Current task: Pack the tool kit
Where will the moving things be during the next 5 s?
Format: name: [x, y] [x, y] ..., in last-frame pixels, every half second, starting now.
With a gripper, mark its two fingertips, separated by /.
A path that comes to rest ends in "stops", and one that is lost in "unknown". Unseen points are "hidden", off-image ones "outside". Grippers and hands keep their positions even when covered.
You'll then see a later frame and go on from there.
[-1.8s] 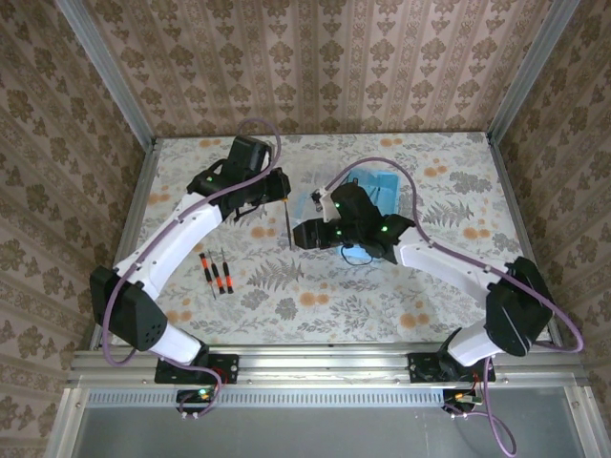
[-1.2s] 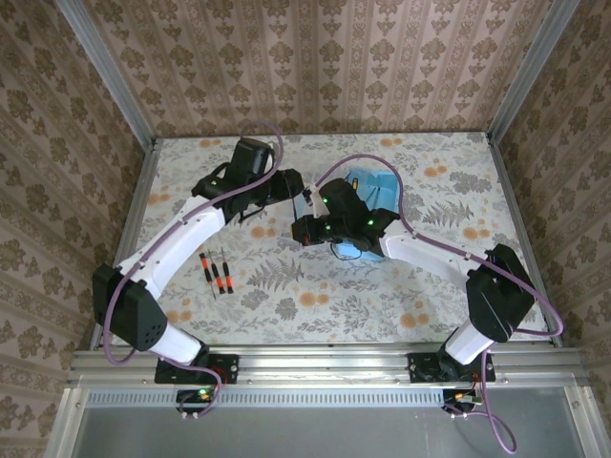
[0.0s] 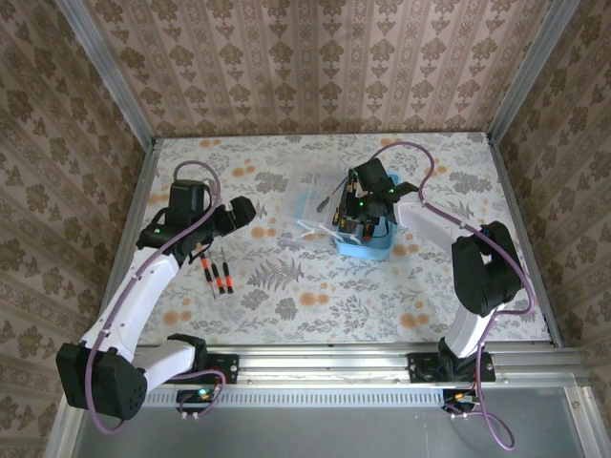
small orange and black screwdriver: [208, 274] [208, 274] [208, 274] [208, 274] [208, 274] [206, 275] [205, 275] [212, 257] [231, 233] [260, 223] [283, 215]
robot's left gripper: [221, 225]/[250, 210] [219, 225]/[248, 210] [199, 258]/[226, 243] [198, 269]/[214, 259] [196, 268]/[206, 260] [196, 268]/[204, 261] [198, 265]/[200, 263] [194, 255]/[195, 254] [239, 205]/[239, 205] [276, 202]/[277, 202] [275, 202]/[282, 199]
robot's right gripper: [343, 213]/[347, 214] [347, 208]/[356, 209] [358, 206]/[368, 208] [352, 211]/[362, 213] [350, 211]/[360, 212] [350, 211]/[359, 212] [350, 211]/[359, 212] [346, 212]/[355, 213] [291, 237]/[306, 232] [272, 241]/[285, 236] [282, 233]/[283, 233]

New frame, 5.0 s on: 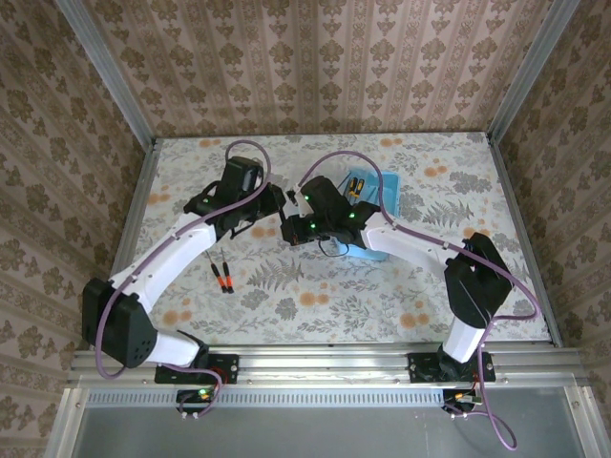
small orange and black screwdriver: [283, 215] [293, 198] [323, 174] [325, 183] [327, 192] stops
small orange and black screwdriver: [218, 274] [218, 274] [218, 274] [218, 274] [218, 274] [218, 274] [217, 274] [216, 275] [250, 230] [285, 185] [305, 186]
robot's left gripper: [275, 202]/[282, 199] [222, 200]/[251, 184] [195, 275]/[226, 258] [200, 276]/[230, 259] [204, 270]/[233, 254] [211, 267]/[224, 261] [209, 271]/[218, 266] [211, 271]/[214, 269] [207, 250]/[209, 249] [274, 173]/[276, 173] [306, 178]/[308, 179]
robot's right gripper: [282, 233]/[283, 233] [293, 218]/[294, 218] [318, 193]/[320, 194] [312, 195]/[319, 198] [314, 192]/[320, 194] [327, 211]/[336, 212] [331, 217]/[340, 218] [332, 216]/[342, 218] [334, 216]/[344, 218] [344, 226]/[357, 228] [354, 223]/[367, 226]

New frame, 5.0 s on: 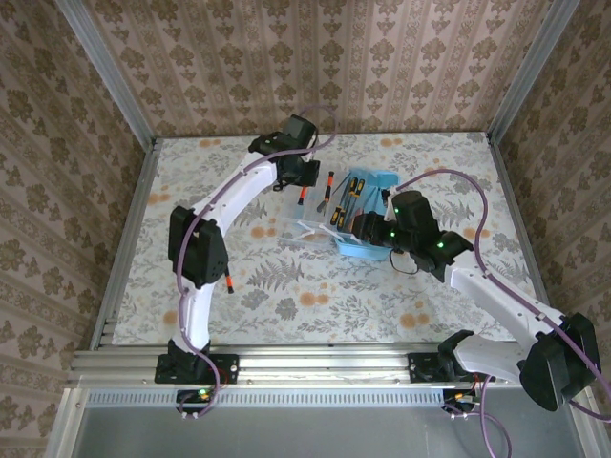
small orange and black screwdriver: [227, 273] [227, 273] [227, 273] [227, 273] [227, 273] [227, 262] [242, 220] [280, 193] [295, 183] stops
robot's left gripper: [306, 179]/[308, 179] [298, 181]/[309, 183] [263, 184]/[289, 188] [207, 280]/[236, 273] [221, 281]/[233, 277] [225, 278]/[228, 277] [243, 211]/[247, 211] [292, 181]/[295, 182] [293, 184]/[297, 185] [292, 190]/[303, 192] [258, 185]/[279, 188]
robot's right gripper: [354, 223]/[367, 226] [355, 223]/[369, 226] [352, 225]/[371, 229] [348, 230]/[369, 233] [345, 232]/[366, 235] [345, 230]/[366, 233] [346, 230]/[367, 233] [350, 228]/[370, 230] [351, 229]/[372, 232] [352, 230]/[373, 233] [362, 232]/[386, 235]

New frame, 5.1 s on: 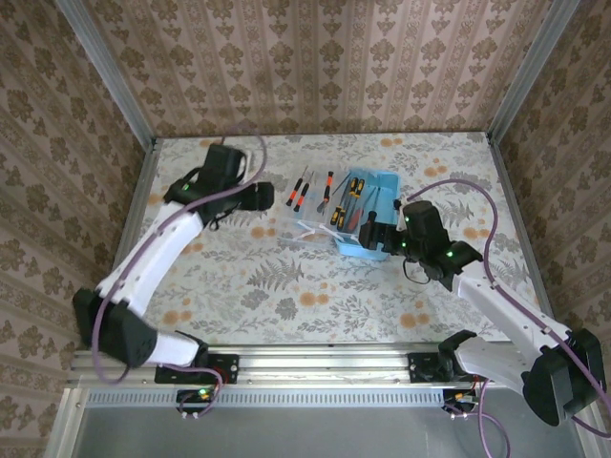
blue toolbox with clear lid: [341, 212] [341, 212] [341, 212] [341, 211] [338, 211] [332, 210] [326, 207] [327, 209] [331, 207] stops
small orange and black screwdriver: [304, 194] [304, 194] [304, 194] [304, 194] [302, 194] [299, 194] [301, 189] [306, 194] [314, 194] [316, 198] hidden
small orange and black screwdriver: [297, 188] [297, 188] [297, 188] [297, 188] [295, 188] [289, 188] [296, 184] [302, 189] [310, 190] [312, 194] hidden
robot's left gripper: [239, 193]/[268, 195] [237, 230]/[251, 225] [274, 227]/[283, 225] [278, 229]/[286, 228] [279, 228]/[281, 228] [270, 228]/[272, 227] [262, 219]/[263, 219] [262, 220]/[264, 220] [266, 207]/[268, 208] [271, 203]/[273, 204] [273, 203]/[275, 204]
robot's right gripper: [364, 231]/[393, 234] [387, 226]/[406, 231] [392, 221]/[406, 228] [391, 224]/[405, 231] [390, 227]/[403, 234] [387, 225]/[401, 233] [380, 224]/[389, 230] [371, 229]/[379, 234] [364, 231]/[372, 235] [361, 232]/[369, 236] [379, 212]/[390, 219]

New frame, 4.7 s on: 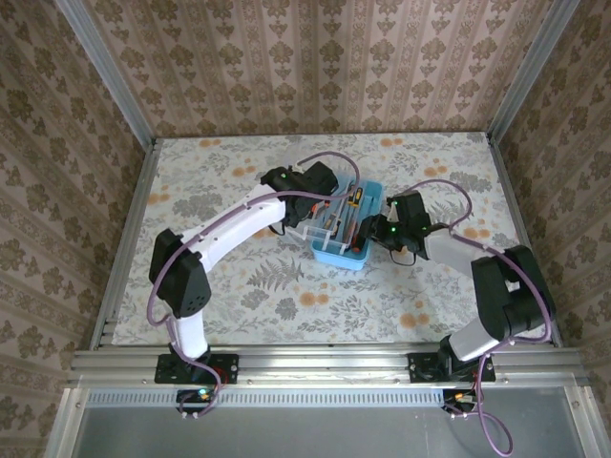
blue toolbox with clear lid: [333, 207] [337, 209] [338, 210] [340, 213] [344, 219] [346, 224] [346, 224] [345, 224] [344, 224] [343, 224] [337, 227]
small orange and black screwdriver: [327, 198] hidden hidden hidden [344, 207] hidden hidden [349, 220] [349, 220] [348, 220] [342, 222]
small orange and black screwdriver: [318, 199] hidden hidden hidden [336, 209] hidden hidden [339, 218] [339, 217] [338, 216] [332, 218]
robot's left gripper: [271, 204]/[273, 205] [275, 201]/[277, 202] [286, 198]/[288, 200] [324, 207]/[325, 208] [356, 235]/[357, 236] [322, 202]/[341, 216] [315, 189]/[345, 206] [313, 198]/[340, 211] [294, 207]/[321, 216] [305, 198]/[336, 209] [318, 201]/[345, 211]
robot's right gripper: [361, 229]/[372, 234] [388, 217]/[397, 223] [376, 237]/[384, 242] [375, 236]/[382, 242] [376, 234]/[383, 240] [376, 231]/[387, 238] [378, 228]/[394, 237] [379, 227]/[396, 237] [380, 219]/[397, 228] [377, 200]/[394, 210] [375, 198]/[390, 209]

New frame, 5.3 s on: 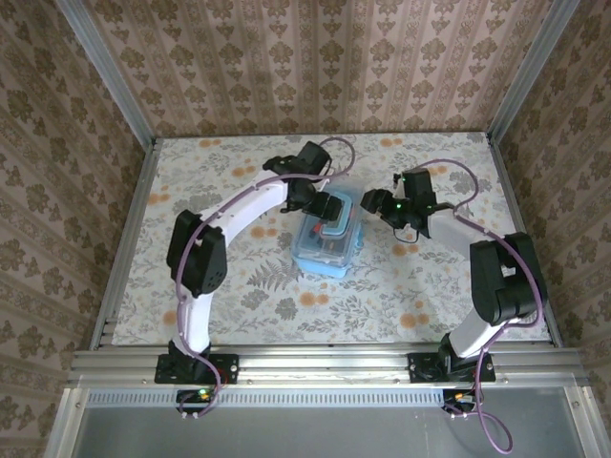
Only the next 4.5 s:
blue toolbox with clear lid: [328, 230] [312, 235] [310, 235] [310, 235] [310, 235] [310, 235] [310, 235] [309, 232] [308, 228] [308, 226]
small orange and black screwdriver: [333, 226] [317, 228] [316, 228] [316, 228] [316, 228] [316, 228] [316, 228] [314, 226] [312, 222] [311, 220]
small orange and black screwdriver: [323, 220] [305, 227] [304, 227] [304, 227] [304, 227] [304, 227] [304, 227] [303, 225] [302, 221] [302, 219]
small orange and black screwdriver: [320, 219] [302, 227] [301, 229] [301, 229] [301, 229] [301, 229] [301, 229] [300, 226] [299, 222] [299, 220]
robot's left gripper: [307, 207]/[331, 215] [280, 208]/[312, 218] [244, 168]/[280, 171] [282, 192]/[311, 198] [289, 207]/[317, 215] [288, 207]/[315, 216] [287, 213]/[313, 221] [288, 211]/[311, 218] [287, 208]/[309, 214] [286, 206]/[307, 212]
robot's right gripper: [362, 202]/[377, 212] [356, 198]/[372, 207] [370, 199]/[390, 207] [372, 214]/[392, 223] [372, 220]/[392, 230] [372, 221]/[392, 230] [372, 221]/[393, 230] [364, 222]/[381, 234] [353, 217]/[369, 231] [343, 213]/[355, 228]

